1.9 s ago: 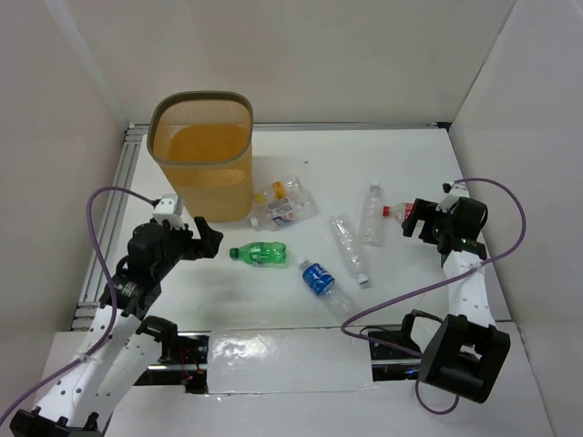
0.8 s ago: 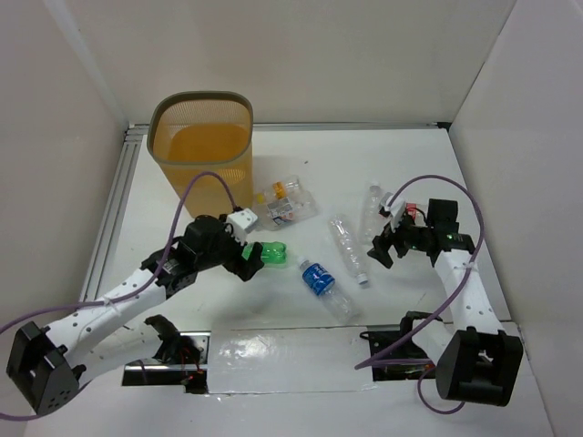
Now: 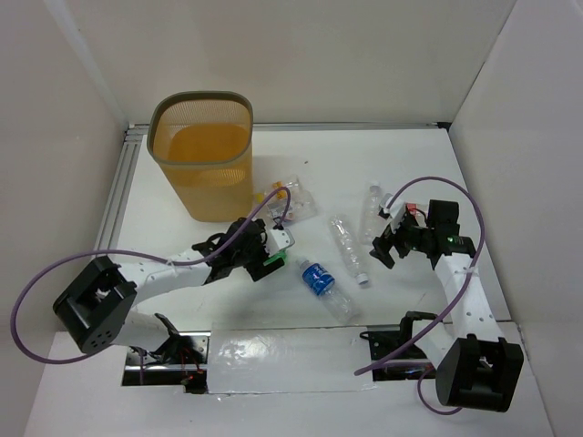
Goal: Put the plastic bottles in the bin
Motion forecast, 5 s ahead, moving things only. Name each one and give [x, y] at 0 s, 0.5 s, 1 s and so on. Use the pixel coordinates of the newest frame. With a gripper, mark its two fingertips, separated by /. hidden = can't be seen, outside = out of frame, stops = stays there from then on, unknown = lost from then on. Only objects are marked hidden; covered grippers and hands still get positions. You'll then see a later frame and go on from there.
green bottle: [261, 254] [261, 253] [272, 198] [229, 100] [196, 109] hidden [224, 175] stops
slim clear bottle: [349, 249] [349, 249] [349, 249] [349, 249] [350, 247] [362, 236] [316, 140] [234, 88] [207, 167] stops
robot's left gripper: [258, 241]/[270, 266] [263, 246]/[270, 261] [272, 187]/[285, 204] [213, 93]/[235, 99] [174, 95]/[208, 96] [215, 103]/[248, 116] [263, 264]/[282, 276] [270, 298]/[290, 307] [275, 298]/[297, 301] [306, 290]/[332, 278] [314, 300]/[343, 286]
robot's right gripper: [370, 252]/[387, 227] [360, 253]/[377, 234] [343, 231]/[364, 216] [333, 236]/[355, 223] [334, 250]/[355, 238] [342, 243]/[352, 237] [330, 129]/[342, 117] [212, 86]/[224, 72] [202, 106]/[225, 86] [368, 98]/[373, 96] [383, 196]/[401, 189]

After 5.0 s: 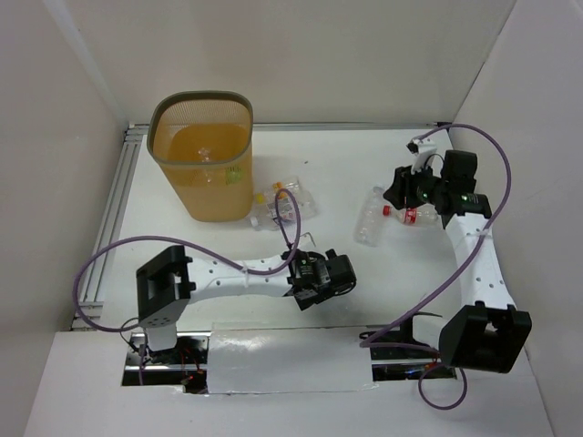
blue-label bottle: [327, 289] [327, 289] [327, 270] [283, 175] [206, 91] [210, 149] hidden hidden hidden hidden hidden
clear bottle with blue-and-white cap: [371, 216] [371, 216] [371, 216] [371, 216] [371, 216] [372, 216] [367, 173] [301, 75] [208, 77] [209, 135] [211, 168]
robot's left gripper: [314, 299]/[343, 285] [317, 301]/[342, 290] [312, 291]/[336, 286] [280, 176]/[307, 174] [192, 103]/[217, 94] [176, 112]/[211, 102] [265, 180]/[299, 198] [265, 276]/[292, 293] [259, 292]/[286, 305] [269, 274]/[295, 294] [289, 221]/[310, 241]
robot's right gripper: [383, 195]/[398, 190] [386, 214]/[410, 206] [380, 214]/[400, 209] [358, 214]/[382, 215] [357, 211]/[381, 214] [357, 222]/[381, 226] [358, 209]/[371, 210] [305, 97]/[317, 85] [200, 102]/[212, 87] [228, 92]/[249, 75] [386, 150]/[393, 147]

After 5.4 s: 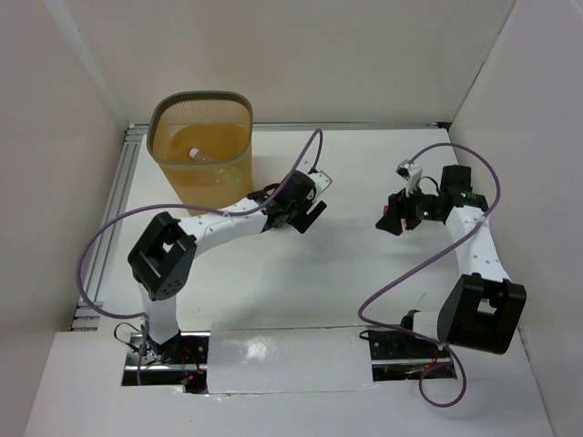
wide clear bottle with printed label: [285, 211] [285, 211] [284, 211] [284, 213] [293, 223] [310, 188] [276, 110] [226, 120] hidden hidden [213, 156]
red-capped bottle: [412, 214] [412, 214] [412, 214] [412, 214] [412, 214] [412, 214] [412, 214] [412, 214] [412, 214] [411, 213] [395, 197]
robot's left gripper: [285, 202]/[306, 220] [281, 202]/[300, 221] [274, 195]/[293, 214] [276, 199]/[291, 215] [295, 211]/[307, 230] [312, 177]/[327, 196] [252, 91]/[276, 100] [192, 119]/[219, 116] [214, 107]/[245, 112] [281, 228]/[303, 249] [272, 254]/[295, 274]
robot's right gripper: [377, 225]/[389, 215] [378, 228]/[391, 219] [378, 231]/[391, 222] [377, 232]/[392, 222] [378, 230]/[396, 219] [398, 221]/[403, 218] [398, 220]/[406, 216] [396, 219]/[416, 207] [411, 207]/[426, 187] [404, 218]/[412, 198] [402, 225]/[406, 212]

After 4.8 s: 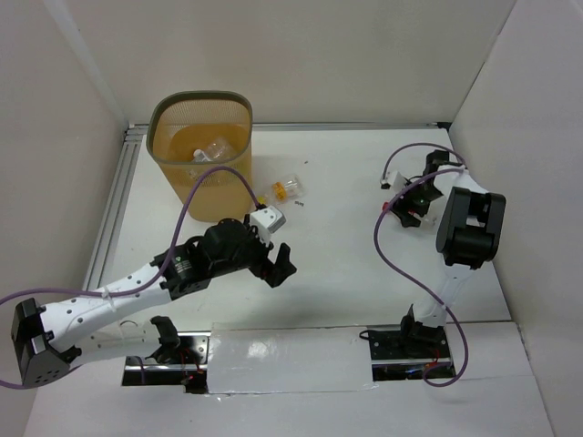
red-capped bottle: [410, 213] [373, 175] [244, 108] [202, 120] [191, 139] [179, 157] [179, 157] [179, 157] [179, 157] [179, 157] hidden
small yellow-capped bottle: [281, 190] [281, 190] [281, 190] [281, 190] [281, 190] [281, 190] [281, 191] [281, 193] [283, 192] [294, 174] [268, 99]
robot's left gripper: [274, 246]/[296, 267] [269, 273]/[291, 293] [263, 279]/[284, 299] [259, 282]/[280, 302] [261, 281]/[282, 302] [279, 246]/[303, 266] [299, 191]/[324, 206] [276, 179]/[300, 194] [271, 185]/[287, 196] [288, 172]/[303, 181] [261, 93]/[282, 100]
robot's right gripper: [403, 226]/[409, 208] [375, 192]/[377, 175] [236, 112]/[242, 86] [192, 129]/[200, 105] [192, 134]/[206, 103] [322, 66]/[330, 60] [364, 143]/[387, 134] [367, 172]/[387, 165] [367, 178]/[386, 171] [362, 203]/[376, 195] [366, 209]/[370, 207]

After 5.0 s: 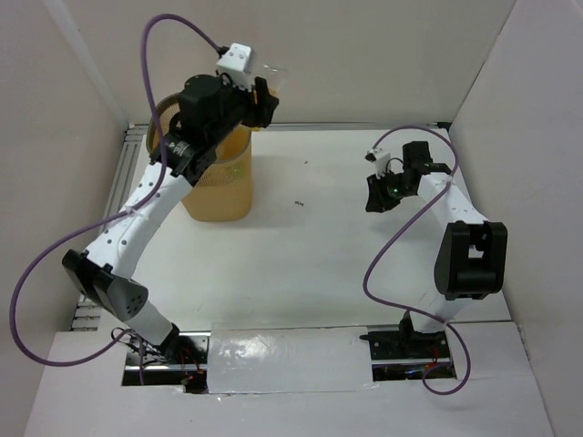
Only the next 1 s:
small yellow-capped bottle: [267, 95] [231, 121] [232, 146]
robot's left gripper: [255, 92]/[276, 99] [199, 107]/[224, 108] [244, 105]/[276, 118]
robot's right gripper: [367, 209]/[370, 207] [361, 213]/[375, 203] [359, 209]/[379, 198]

